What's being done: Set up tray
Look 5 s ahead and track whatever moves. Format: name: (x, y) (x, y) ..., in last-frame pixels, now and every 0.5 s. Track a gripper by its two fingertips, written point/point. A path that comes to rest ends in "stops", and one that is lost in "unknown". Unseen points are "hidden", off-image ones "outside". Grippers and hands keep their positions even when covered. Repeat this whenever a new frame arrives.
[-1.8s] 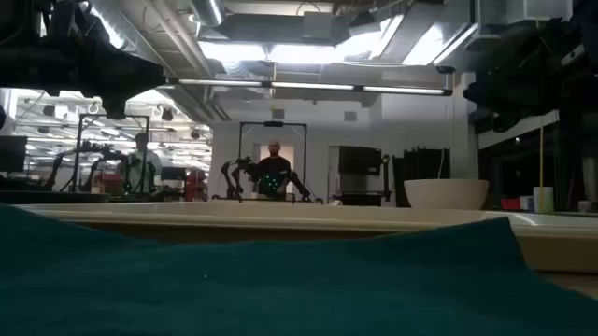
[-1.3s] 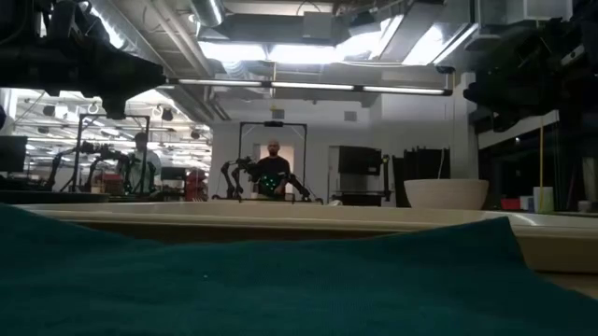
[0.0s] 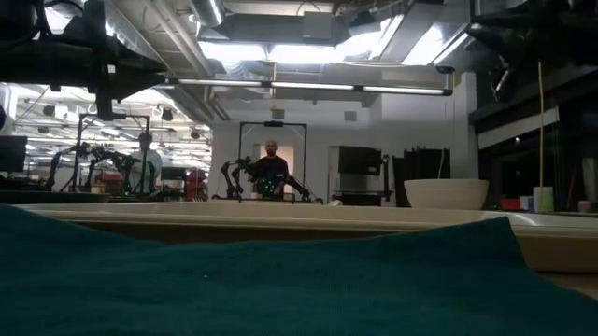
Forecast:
orange mug: hidden hidden hidden hidden hidden hidden hidden (447, 7) (416, 14) (364, 25) (342, 31)
robot's left gripper: (166, 78)/(167, 70) (167, 75)/(167, 67) (166, 90)/(164, 81) (168, 111)/(167, 103) (168, 126)/(168, 118) (168, 126)/(168, 117) (171, 108)/(170, 98) (176, 27)/(173, 16) outside outside (309, 18)/outside
robot's right gripper: (471, 18)/(467, 28) (497, 11)/(497, 23) outside outside outside outside outside outside (377, 3)/(376, 4) (350, 31)/(350, 31) (347, 38)/(347, 38)

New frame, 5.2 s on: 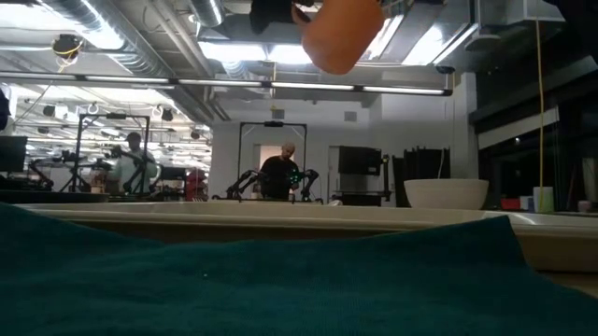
orange mug: (340, 32) (334, 22) hidden hidden (231, 68) (229, 122) (226, 149) (225, 164) (224, 179) stops
robot's left gripper: (310, 22)/(312, 7) (303, 6)/(304, 2) (283, 33)/(284, 31) outside (206, 61)/(208, 59) (204, 105)/(206, 104) (206, 144)/(208, 144) (209, 179)/(211, 179) (208, 190)/(214, 189) (178, 168)/(181, 167) (90, 135)/(83, 126)
robot's right gripper: (347, 37)/(347, 38) (347, 35)/(346, 39) outside/(356, 9) outside outside/(449, 10) outside/(424, 2) outside outside outside stops

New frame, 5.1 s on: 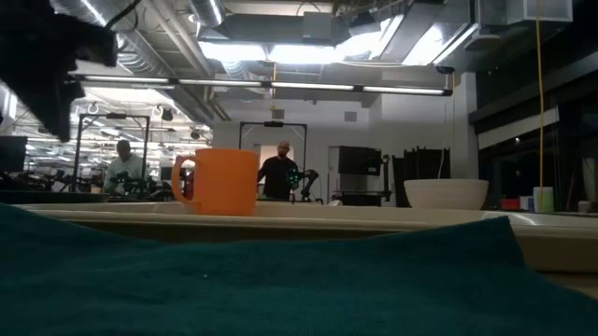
orange mug: (221, 182) (221, 182) (221, 182) (240, 183) (252, 183) (262, 184) (267, 184) stops
black plate: (23, 203) (23, 203) (23, 203) (63, 180) hidden hidden hidden hidden hidden (338, 39) (313, 134)
beige tray: (322, 233) (322, 233) (322, 233) (339, 234) (353, 235) (366, 236) (374, 236) stops
robot's left gripper: (65, 144)/(57, 139) (54, 174)/(53, 173) (63, 203)/(69, 201) (60, 216)/(61, 215) (78, 193)/(78, 193) (128, 92)/(128, 92) outside outside outside (297, 103)/(297, 102) (271, 171)/(271, 171)

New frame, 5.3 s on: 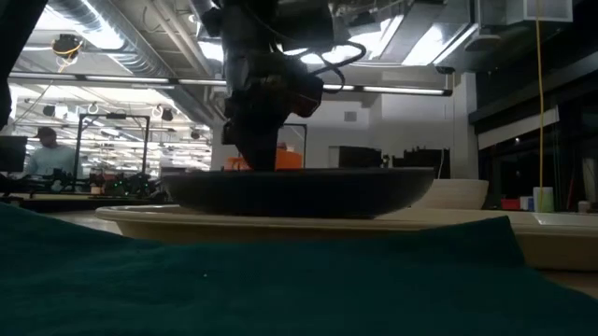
black plate: (298, 191) (308, 198) (312, 205) stops
robot's left gripper: (266, 186)/(266, 186) (275, 193)/(275, 193) (272, 194)/(275, 192) (300, 124)/(311, 110) outside outside outside outside outside stops
robot's right gripper: outside outside outside outside outside (410, 15)/(413, 24) (429, 94)/(438, 100) (412, 153)/(420, 153) (414, 188)/(424, 187) (428, 191)/(429, 191) (424, 78)/(425, 78)

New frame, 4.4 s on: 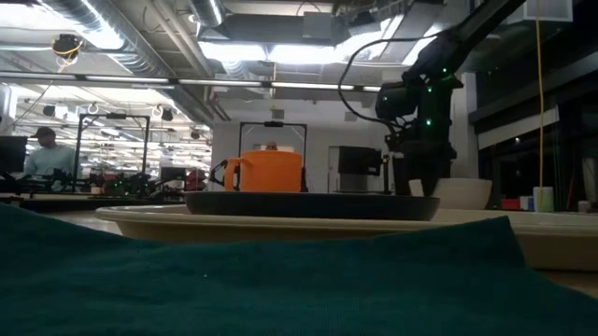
white ribbed bowl: (450, 196) hidden hidden hidden (350, 15) (326, 70) (308, 135) (315, 161) stops
robot's right gripper: (428, 196)/(431, 195) (420, 113)/(421, 113) outside outside outside (318, 61)/(318, 62) (309, 138)/(309, 138) (315, 171)/(315, 171) (316, 55)/(319, 74) outside (378, 39)/(456, 71)

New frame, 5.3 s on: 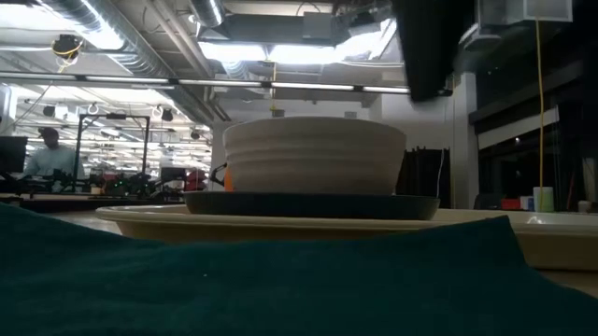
teal cloth: (280, 285) (280, 285) (272, 285) (277, 284) (291, 282) (342, 277) (446, 249) (505, 215) hidden hidden hidden
robot's right gripper: (418, 120)/outside outside outside outside outside outside outside outside outside outside outside

